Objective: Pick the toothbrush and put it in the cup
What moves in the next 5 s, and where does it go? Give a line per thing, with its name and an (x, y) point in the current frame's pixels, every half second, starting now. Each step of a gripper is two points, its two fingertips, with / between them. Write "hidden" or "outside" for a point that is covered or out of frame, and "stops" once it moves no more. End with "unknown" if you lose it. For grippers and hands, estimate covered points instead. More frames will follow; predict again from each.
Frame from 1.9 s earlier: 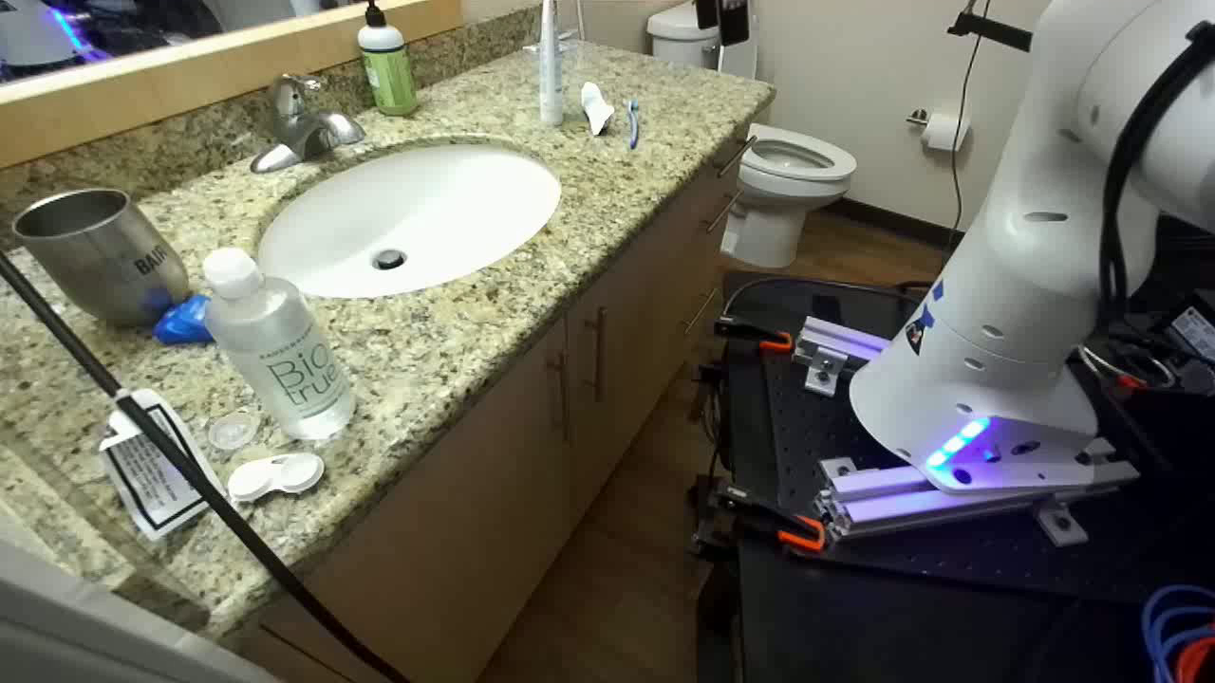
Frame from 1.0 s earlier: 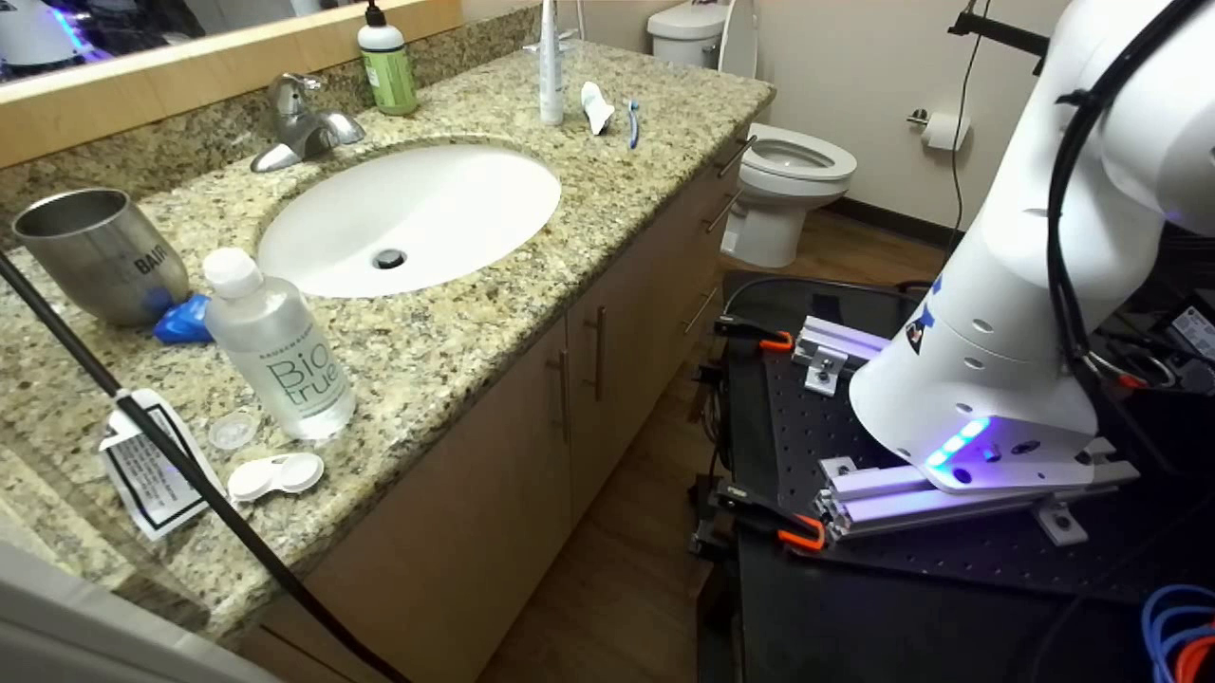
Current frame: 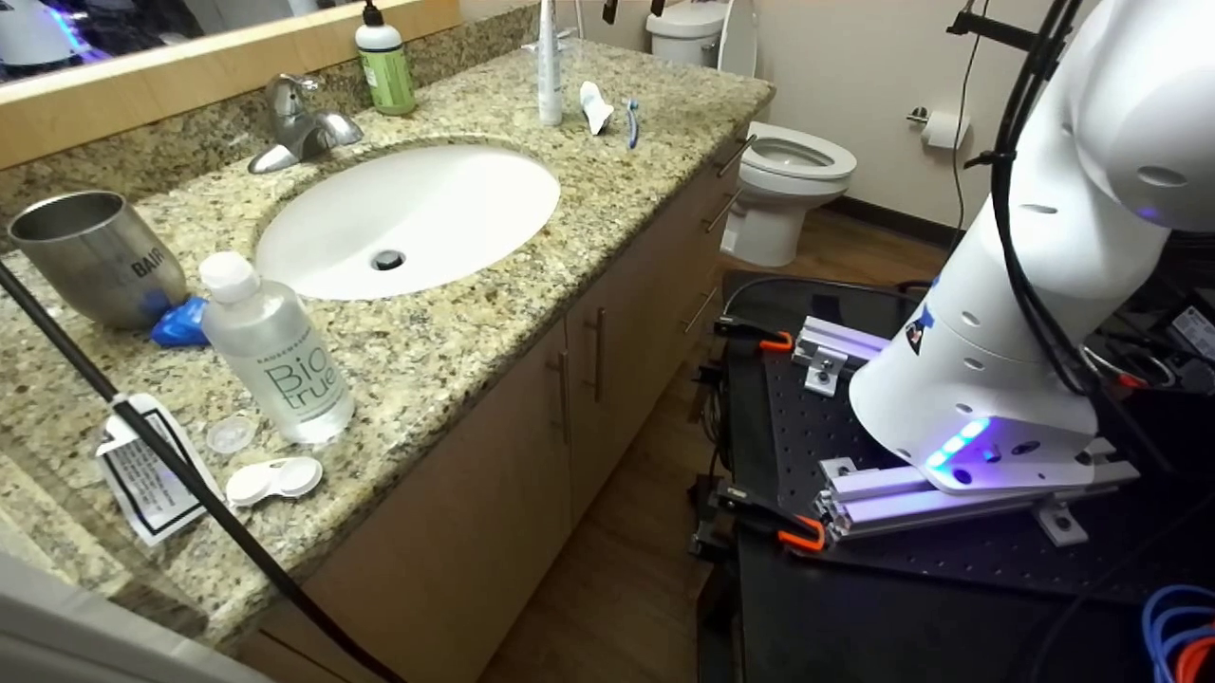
gripper: (654, 12)/(612, 21) (658, 10)/(613, 21) (710, 37)/(666, 50) (688, 70)/(640, 79) (673, 92)/(623, 100) (656, 101)/(606, 107) (692, 74)/(646, 78) (683, 74)/(638, 77) (680, 67)/(634, 68) (675, 81)/(631, 85) (668, 92)/(624, 97)

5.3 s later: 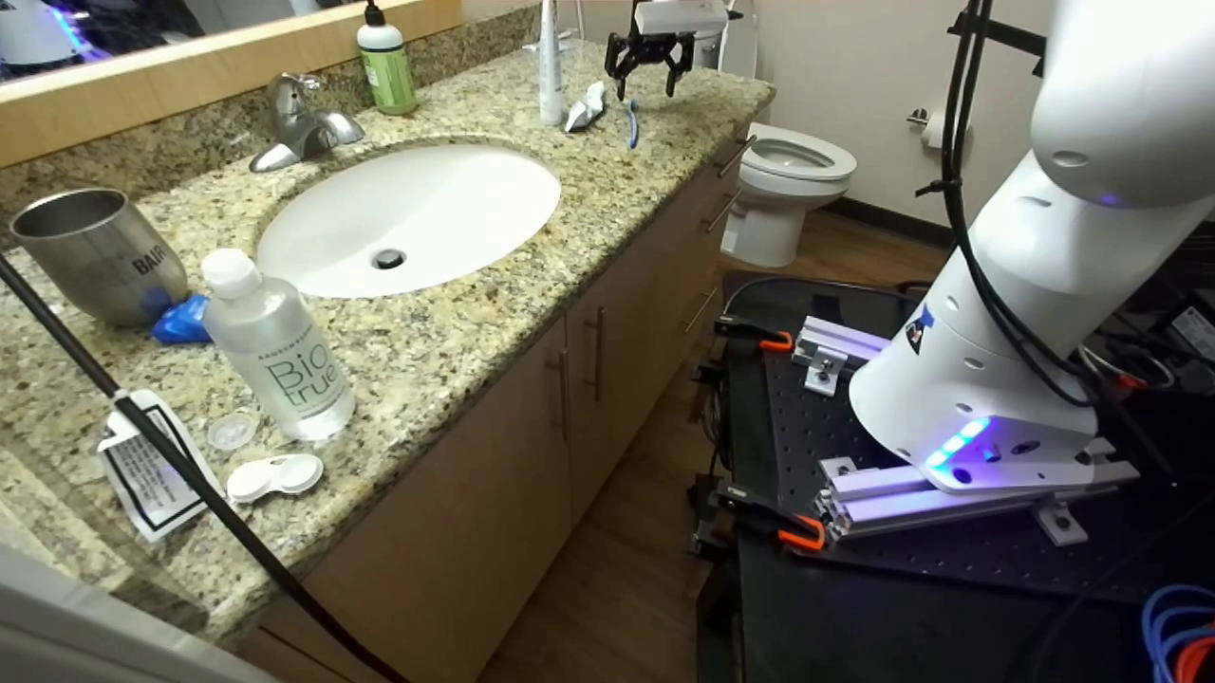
blue toothbrush: (632, 123) (632, 123) (636, 125) (645, 119) (657, 76) (668, 16) (646, 5) (623, 7) (573, 11) hidden hidden
gripper: (667, 94)/(623, 99) (670, 103)/(627, 112) (651, 106)/(629, 110) (640, 107)/(637, 107) (627, 2)/(625, 2) outside outside outside outside outside outside

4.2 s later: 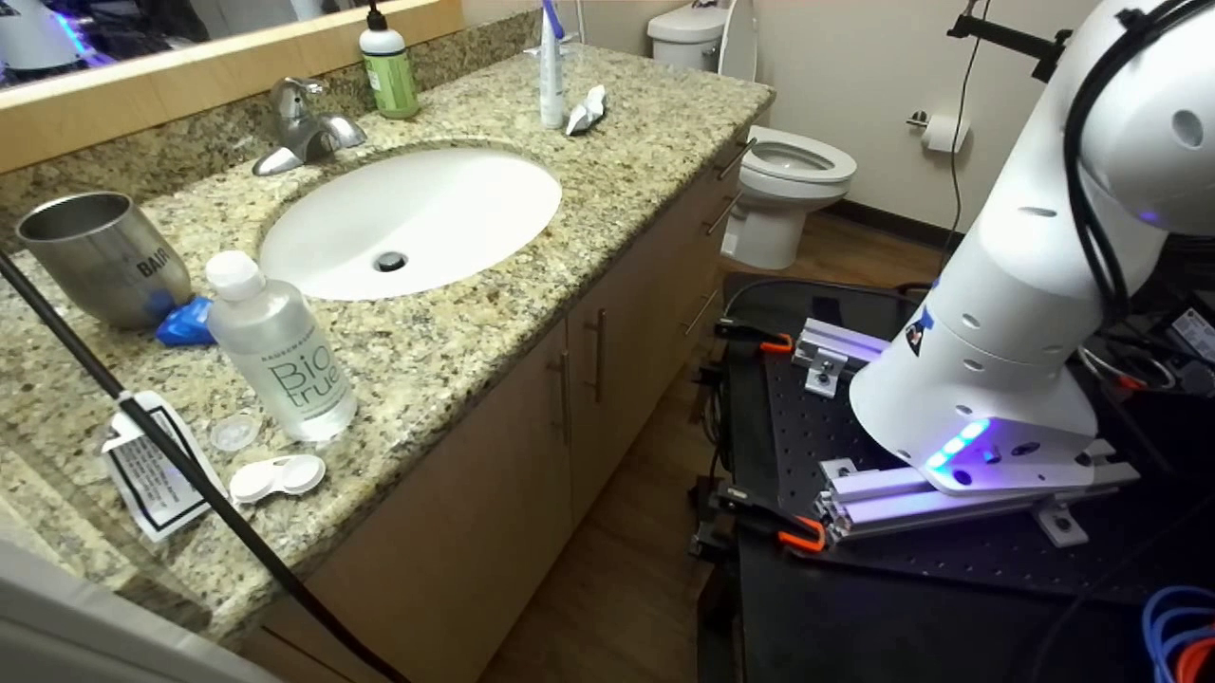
blue toothbrush: (551, 13) hidden hidden hidden hidden hidden hidden hidden hidden hidden (66, 34)

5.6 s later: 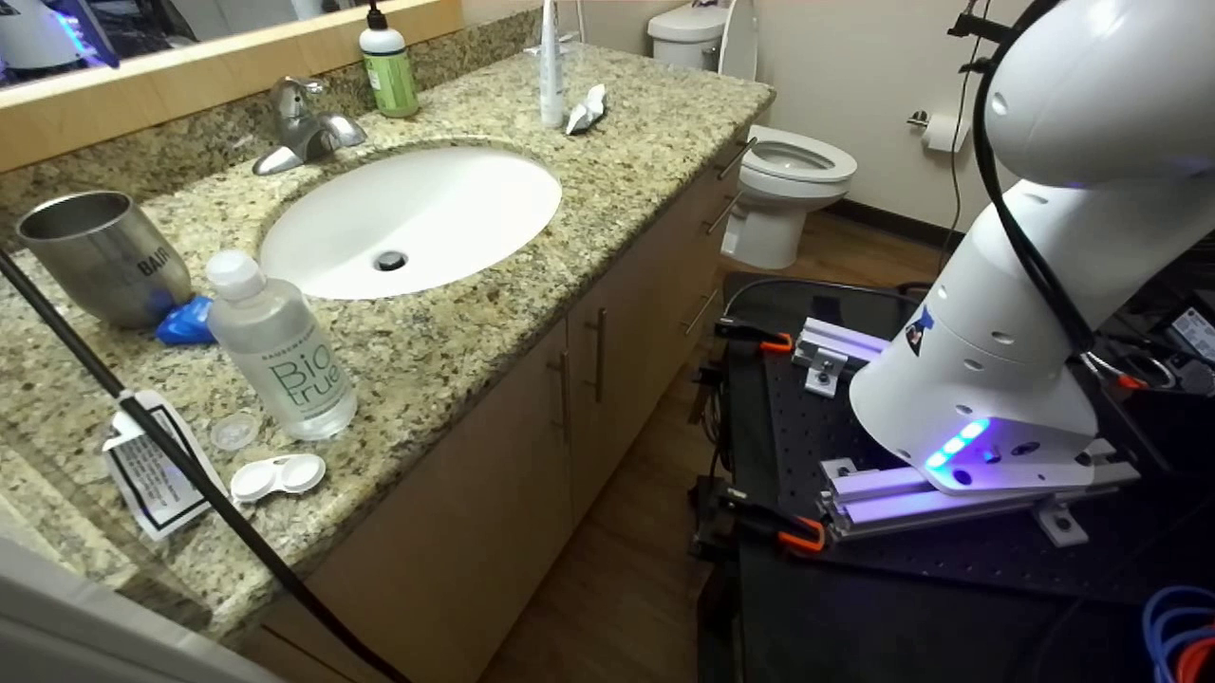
blue toothbrush: (93, 30) hidden hidden (80, 89) (69, 71) (55, 49) (42, 27) hidden hidden hidden hidden

